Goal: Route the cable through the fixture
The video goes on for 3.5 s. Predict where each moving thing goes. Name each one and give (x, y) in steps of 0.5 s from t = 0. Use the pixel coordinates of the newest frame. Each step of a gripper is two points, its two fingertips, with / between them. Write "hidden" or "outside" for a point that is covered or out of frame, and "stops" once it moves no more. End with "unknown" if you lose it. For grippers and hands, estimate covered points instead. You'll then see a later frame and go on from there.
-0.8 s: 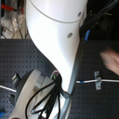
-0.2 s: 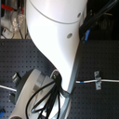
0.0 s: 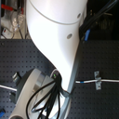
white cable: (59, 86) (59, 85) (59, 84) (59, 83) (59, 80) (59, 78) (59, 76) (59, 75)
robot gripper: (46, 89)/(45, 93) (47, 87)/(47, 90) (49, 85)/(48, 88) (49, 82)/(49, 85) (47, 79)/(48, 82) (45, 76)/(46, 79) (44, 72)/(45, 75) (43, 71)/(45, 73)

